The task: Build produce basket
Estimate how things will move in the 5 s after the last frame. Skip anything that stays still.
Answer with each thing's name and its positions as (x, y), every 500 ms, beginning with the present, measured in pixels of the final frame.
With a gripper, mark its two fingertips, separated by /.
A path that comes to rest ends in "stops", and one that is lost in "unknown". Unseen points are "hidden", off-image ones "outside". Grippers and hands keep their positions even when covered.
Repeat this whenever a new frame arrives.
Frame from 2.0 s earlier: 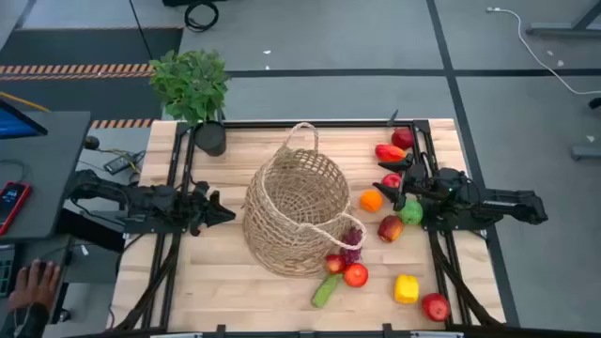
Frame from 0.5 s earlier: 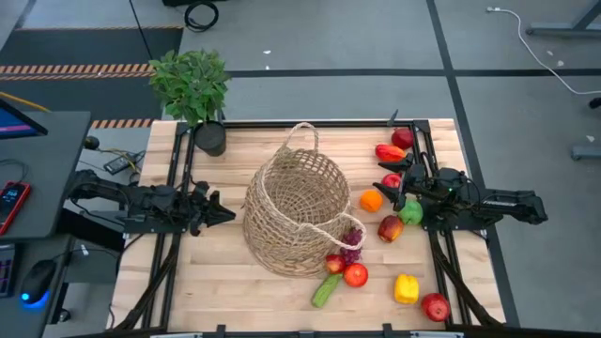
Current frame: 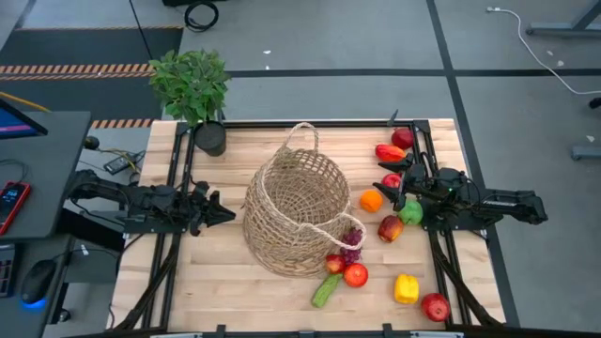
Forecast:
right gripper: (373, 184)/(378, 163) (395, 161)/(400, 142) (421, 141)/(417, 128) (408, 150)/(407, 142) (399, 178)/(399, 164) (383, 195)/(390, 175) (370, 192)/(378, 172) (371, 192)/(379, 172) (367, 202)/(374, 180) (367, 205)/(373, 183) (366, 209)/(373, 187)

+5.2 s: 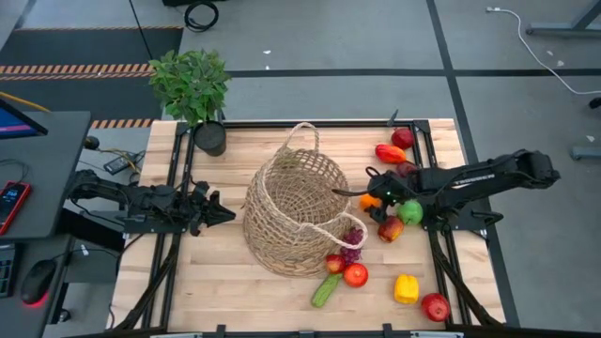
orange: (371, 200) (371, 200) (367, 194) (367, 173) (364, 146) (365, 127) (365, 122) (366, 124) (362, 123) (358, 120) (354, 127)
right gripper: (366, 210)/(373, 188) (368, 209)/(373, 190) (363, 202)/(369, 184) (360, 179)/(370, 162) (357, 149)/(369, 133) (362, 123)/(370, 116) (363, 118)/(371, 113) (365, 130)/(365, 109) (362, 134)/(359, 109) (359, 135)/(354, 110) (354, 142)/(349, 115)

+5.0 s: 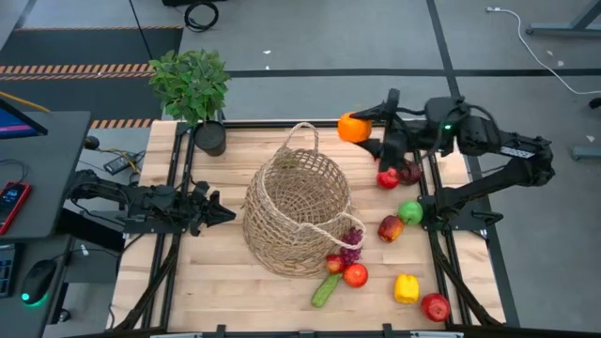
orange: (354, 127) (331, 155) (312, 184) (302, 196) (300, 200) (302, 200) (304, 201) (303, 196) (302, 191) stops
right gripper: (354, 142)/(349, 115) (325, 167)/(322, 146) (308, 195)/(302, 178) (302, 207)/(298, 188) (300, 210)/(297, 191) (303, 210)/(298, 191) (305, 210)/(300, 192) (305, 206)/(296, 183) (311, 177)/(306, 153) (322, 159)/(321, 133) (333, 152)/(333, 127)

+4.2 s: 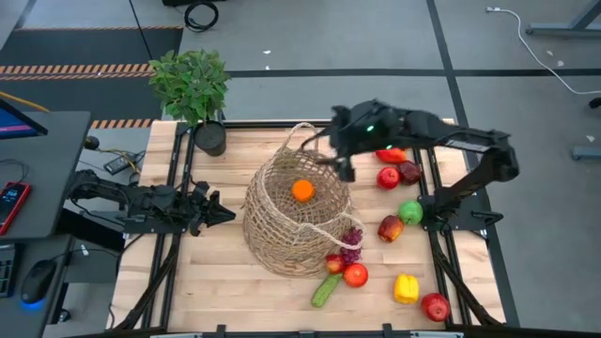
right gripper: (316, 162)/(314, 136) (326, 156)/(326, 130) (337, 150)/(338, 124) (347, 144)/(350, 118) (360, 140)/(365, 115) (368, 125)/(377, 105) (374, 135)/(380, 115) (379, 144)/(383, 125) (383, 154)/(386, 134) (385, 162)/(388, 142) (386, 162)/(389, 146)

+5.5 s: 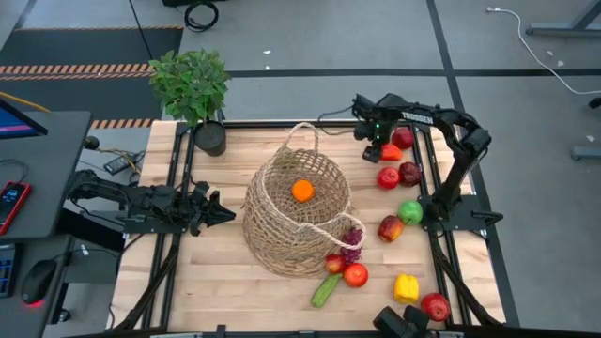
red-orange pepper: (388, 151) (362, 140) (356, 128) (351, 121) (346, 118) (340, 126) (328, 138) (316, 151) (310, 165) (313, 176) (320, 180)
right gripper: (379, 157)/(383, 143) (354, 137)/(362, 129) (350, 120)/(360, 113) (352, 114)/(357, 100) (353, 111)/(354, 94) (346, 119)/(346, 101) (332, 132)/(332, 115) (318, 145)/(317, 130) (310, 165)/(309, 148) (310, 183)/(309, 164) (316, 190)/(313, 171)

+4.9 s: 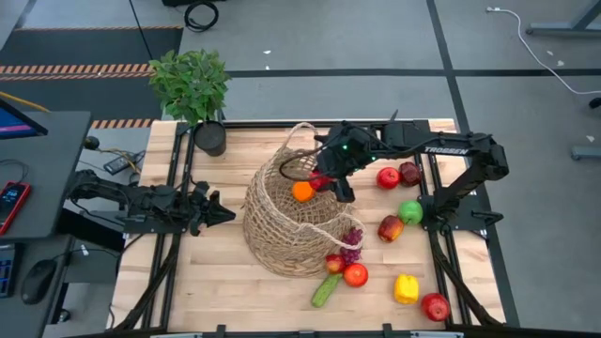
red-orange pepper: (320, 179) (318, 183) (314, 189) (312, 192) (312, 194) (314, 200) (319, 210) (307, 216) (312, 215) stops
right gripper: (316, 190)/(314, 170) (316, 192)/(313, 174) (310, 198)/(307, 180) (309, 200)/(308, 183) (308, 201)/(309, 185) (310, 207)/(310, 192) (315, 218)/(313, 202) (318, 220)/(313, 198) (318, 206)/(313, 183) (325, 180)/(327, 159) (348, 154)/(353, 134)

